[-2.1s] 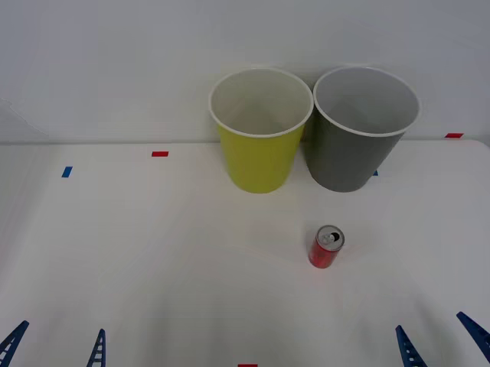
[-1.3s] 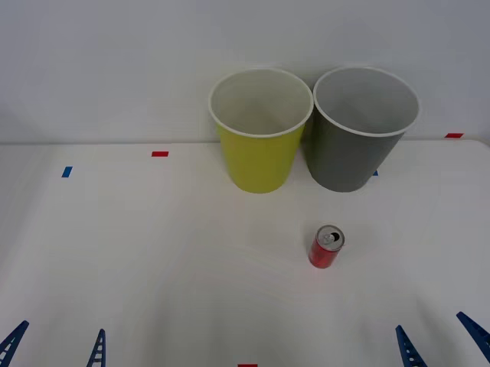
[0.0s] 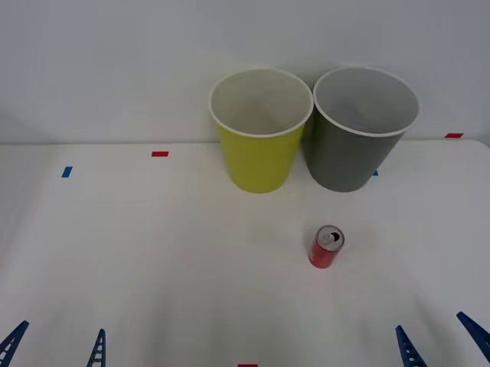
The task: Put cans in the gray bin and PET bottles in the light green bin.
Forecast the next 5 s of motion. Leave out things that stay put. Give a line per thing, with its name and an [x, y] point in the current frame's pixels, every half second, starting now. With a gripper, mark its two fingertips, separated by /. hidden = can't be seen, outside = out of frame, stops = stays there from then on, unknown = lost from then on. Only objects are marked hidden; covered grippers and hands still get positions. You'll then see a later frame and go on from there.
red soda can: [326, 247] [326, 247] [326, 247] [326, 247] [326, 247] [326, 247] [326, 247] [326, 247] [329, 246] [333, 246] [342, 241]
robot's right gripper: [402, 329]/[458, 315] [403, 329]/[458, 315] [390, 333]/[445, 317] [357, 321]/[409, 301] [337, 290]/[387, 272] [324, 271]/[372, 255] [310, 253]/[355, 236] [303, 243]/[348, 226] [306, 237]/[339, 224] [323, 229]/[324, 229] [331, 226]/[333, 225]

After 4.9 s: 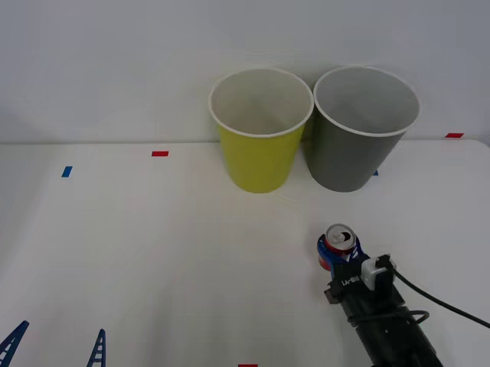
red soda can: [337, 248] [357, 222] [380, 182] [395, 167] [400, 164] [399, 157] [394, 140] [396, 105] [402, 58] [404, 36] [400, 41]
robot's right gripper: [328, 230]/[330, 229] [348, 202]/[350, 201] [372, 159]/[374, 159] [391, 148]/[393, 148] [396, 141]/[398, 141] [397, 143]/[399, 143] [390, 121]/[392, 121] [384, 53]/[386, 53] [400, 1]/[402, 1] [396, 11]/[398, 11] [390, 22]/[391, 22]

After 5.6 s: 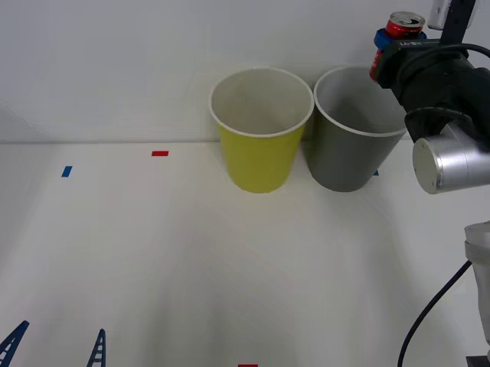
robot's right gripper: [392, 26]/[393, 26] [363, 24]/[404, 22] [359, 22]/[403, 19] [351, 22]/[410, 18] [363, 10]/[428, 7] [387, 41]/[459, 38] [404, 98]/[476, 92] [417, 163]/[488, 154] [434, 242]/outside [429, 302]/outside [414, 329]/[474, 322]

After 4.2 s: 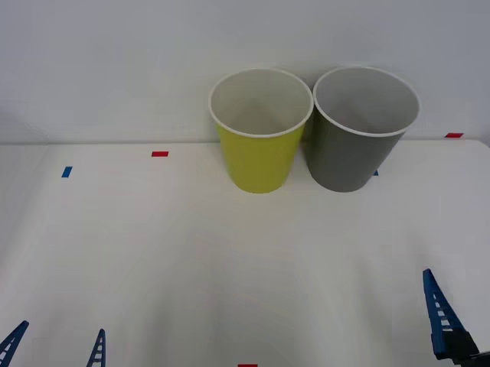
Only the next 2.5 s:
robot's right gripper: [432, 275]/outside [419, 317]/[481, 307] [410, 330]/[468, 324] stops

